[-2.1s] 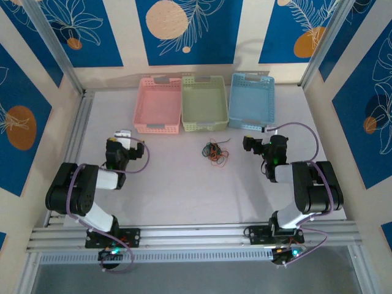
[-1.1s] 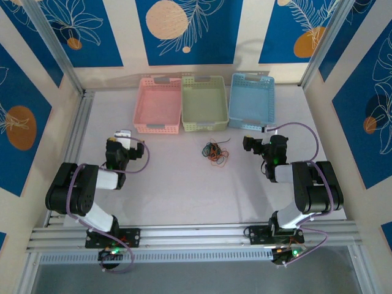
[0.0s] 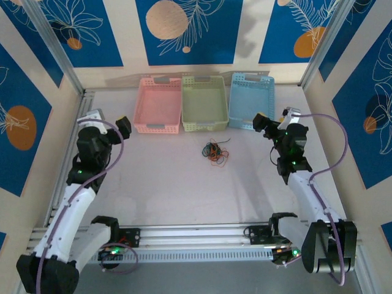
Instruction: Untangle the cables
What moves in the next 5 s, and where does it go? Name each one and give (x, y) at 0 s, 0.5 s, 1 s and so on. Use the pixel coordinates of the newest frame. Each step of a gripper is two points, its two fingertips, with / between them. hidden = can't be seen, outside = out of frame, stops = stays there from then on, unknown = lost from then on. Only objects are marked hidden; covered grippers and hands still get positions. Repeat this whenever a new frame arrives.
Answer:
short black cable: (215, 148) (215, 148) (215, 148) (214, 148) (203, 160) (206, 168) (206, 168) (206, 167) (206, 167) (205, 166) (199, 165)
green cable: (211, 151) (211, 151) (211, 151) (210, 151) (197, 165) (200, 173) (200, 172) (200, 171) (200, 171) (198, 168) (189, 167)
orange cable: (219, 156) (219, 156) (219, 156) (218, 156) (207, 168) (210, 176) (210, 176) (211, 175) (210, 175) (209, 174) (203, 174)
coiled black cable: (215, 153) (215, 153) (215, 153) (214, 154) (202, 167) (205, 175) (205, 174) (205, 173) (205, 173) (203, 171) (196, 171)
robot's left gripper: (99, 124)/(122, 117) (111, 152)/(133, 150) (113, 158)/(135, 156) (114, 158)/(136, 157) (124, 160)/(143, 160) (166, 171)/(179, 173) (191, 173)/(201, 175) (197, 166)/(204, 167) (200, 166)/(203, 167) (197, 166)/(197, 166) (181, 161)/(181, 161)
robot's right gripper: (259, 114)/(279, 119) (228, 131)/(242, 135) (210, 148)/(221, 147) (215, 148)/(215, 148) (205, 160)/(205, 160) (208, 169)/(209, 169) stops

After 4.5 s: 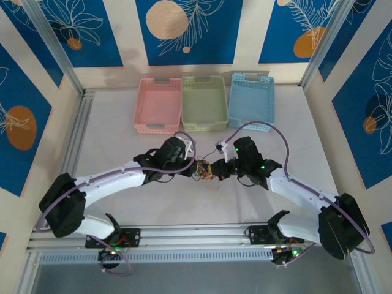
short black cable: (205, 166) (199, 165) (193, 164) (188, 164) (184, 164) (185, 167) (187, 171) (181, 161) (186, 155) (180, 154) (180, 155)
green cable: (198, 168) (189, 167) (179, 166) (170, 165) (162, 165) (167, 169) (174, 174) (170, 160) (174, 152) (169, 153) (170, 153)
orange cable: (209, 174) (203, 174) (197, 173) (192, 173) (187, 173) (188, 177) (188, 182) (178, 172) (184, 167) (178, 167) (181, 168)
coiled black cable: (203, 171) (196, 171) (189, 170) (184, 170) (180, 172) (181, 176) (182, 180) (174, 171) (179, 165) (173, 164) (175, 165)
robot's left gripper: (197, 165)/(197, 165) (180, 161)/(181, 161) (162, 157)/(163, 157) (138, 151)/(138, 151) (129, 152)/(129, 152) (144, 155)/(145, 156) (158, 161)/(158, 161) (164, 138)/(164, 138) (163, 129)/(163, 129) stops
robot's right gripper: (210, 167)/(210, 167) (209, 167)/(209, 167) (209, 167)/(209, 167) (209, 167)/(209, 167) (209, 166)/(209, 166) (209, 167)/(209, 167) (207, 169)/(214, 166) (200, 164)/(206, 160) (189, 163)/(193, 156) (182, 161)/(186, 155) (180, 160)/(183, 155)

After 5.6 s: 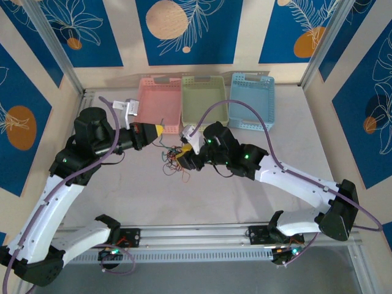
short black cable: (178, 154) (177, 152) (180, 155) (186, 154) (193, 149) (201, 148) (199, 147) (198, 146) (179, 153) (158, 159) (171, 165)
green cable: (170, 151) (170, 149) (174, 151) (179, 152) (184, 151) (189, 149) (188, 148) (187, 147) (175, 152) (161, 158) (171, 162)
orange cable: (179, 165) (178, 165) (180, 168) (190, 167) (203, 162) (213, 157) (217, 157) (222, 157) (196, 165) (164, 176) (175, 181)
coiled black cable: (172, 164) (171, 163) (173, 168) (182, 169) (193, 164) (203, 159) (207, 160) (210, 162) (187, 168) (157, 175) (169, 179)
robot's left gripper: (162, 128)/(162, 128) (163, 127)/(164, 127) (163, 127)/(163, 127) (149, 127)/(149, 127) (145, 134)/(145, 134) (142, 137)/(143, 137) (136, 137)/(137, 137) (128, 138)/(129, 138) (137, 135)/(137, 135) (161, 129)/(161, 129) (169, 134)/(169, 134)
robot's right gripper: (177, 157)/(182, 150) (179, 153)/(183, 148) (183, 154)/(183, 154) (202, 157)/(203, 156) (219, 150)/(219, 150) (231, 147)/(232, 147) (236, 148)/(236, 148) (238, 147)/(238, 147) (235, 148)/(236, 148) (216, 155)/(224, 150) (200, 161)/(207, 155)

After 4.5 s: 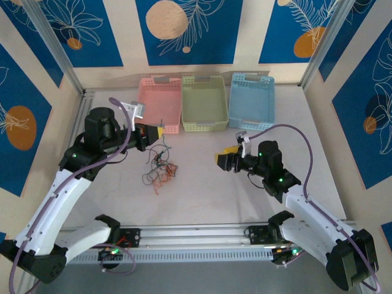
short black cable: (158, 159) (171, 165) (185, 171) (184, 170) (186, 167) (197, 153) (211, 144) (219, 143) (223, 125) (225, 101) (224, 85)
green cable: (161, 158) (171, 162) (181, 165) (178, 161) (178, 159) (178, 146) (153, 145) (144, 152) (164, 153) (161, 156) (161, 158)
orange cable: (164, 176) (175, 181) (186, 186) (183, 184) (186, 182) (192, 173) (166, 166) (146, 173) (177, 169) (173, 171) (173, 170)
coiled black cable: (157, 175) (169, 179) (181, 183) (177, 181) (180, 181) (193, 175) (164, 167) (140, 174) (172, 170) (168, 171) (168, 171)
robot's left gripper: (161, 129)/(161, 129) (169, 134)/(169, 134) (169, 134)/(169, 135) (166, 131)/(167, 132) (166, 132)/(167, 133) (142, 126)/(142, 126) (127, 125)/(128, 125) (135, 126)/(135, 126) (144, 132)/(144, 132) (148, 138)/(148, 139) (148, 141)/(149, 142)
robot's right gripper: (215, 155)/(224, 150) (200, 161)/(207, 156) (190, 163)/(197, 155) (187, 167)/(191, 159) (186, 162)/(187, 161) (205, 150)/(205, 150) (224, 143)/(224, 143) (225, 142)/(225, 142) (231, 125)/(231, 125) (238, 93)/(238, 93) (231, 84)/(231, 84)

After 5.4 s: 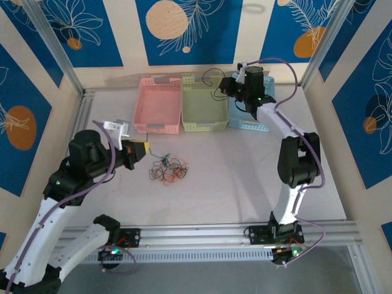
short black cable: (215, 84) (204, 104) (202, 109) stops
green cable: (161, 158) (162, 159) (166, 162) (172, 166) (175, 165) (178, 165) (176, 166) (180, 154) (182, 151) (185, 148) (187, 147)
orange cable: (173, 170) (173, 170) (175, 174) (177, 183) (179, 186) (184, 187) (183, 190) (186, 181) (188, 177) (190, 173) (192, 170)
coiled black cable: (168, 171) (168, 171) (170, 175) (173, 181) (175, 184) (181, 186) (183, 190) (184, 183) (187, 179) (189, 175) (190, 172)
robot's left gripper: (147, 143)/(148, 143) (148, 144)/(148, 144) (153, 148)/(153, 148) (158, 144)/(158, 144) (160, 140)/(160, 141) (161, 140)/(161, 141) (160, 140)/(160, 140) (157, 137)/(157, 137) (126, 140)/(126, 140) (158, 129)/(165, 133) (171, 133)/(180, 136)
robot's right gripper: (220, 82)/(220, 82) (210, 82)/(217, 85) (214, 137)/(221, 137) (193, 170)/(197, 164) (186, 178)/(188, 169) (184, 171)/(186, 164) (185, 168)/(185, 168) (192, 154)/(192, 154) (219, 139)/(219, 139) (206, 149)/(206, 149) (199, 159)/(199, 159)

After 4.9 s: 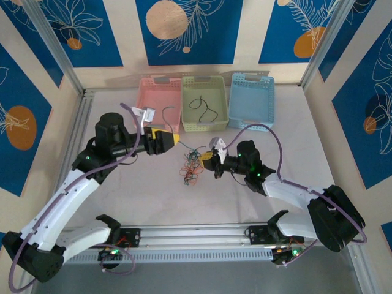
green cable: (187, 146) (187, 148) (186, 149) (189, 147) (192, 146) (193, 146) (185, 144) (171, 143) (160, 146) (172, 147) (168, 145)
orange cable: (192, 170) (191, 171) (191, 171) (198, 172) (206, 173) (208, 173) (191, 163) (195, 162) (168, 162) (191, 167) (186, 162)
coiled black cable: (190, 172) (190, 173) (189, 174) (196, 175) (204, 177) (207, 177) (192, 166) (197, 164) (165, 165) (198, 170) (187, 164)
robot's left gripper: (170, 133)/(179, 136) (169, 132)/(180, 135) (176, 130)/(177, 131) (173, 132)/(173, 132) (170, 137)/(170, 138) (171, 138)/(171, 138) (163, 144)/(163, 145) (152, 139)/(153, 139) (156, 137)/(156, 137) (161, 133)/(162, 134) (163, 133)/(163, 133)
robot's right gripper: (199, 158)/(200, 158) (198, 160)/(198, 160) (198, 161)/(198, 160) (204, 150)/(205, 149) (210, 144)/(210, 144) (210, 145)/(210, 145) (218, 143)/(218, 143) (235, 145)/(235, 145) (225, 147)/(229, 147) (196, 165)/(202, 151) (183, 165)/(188, 147)

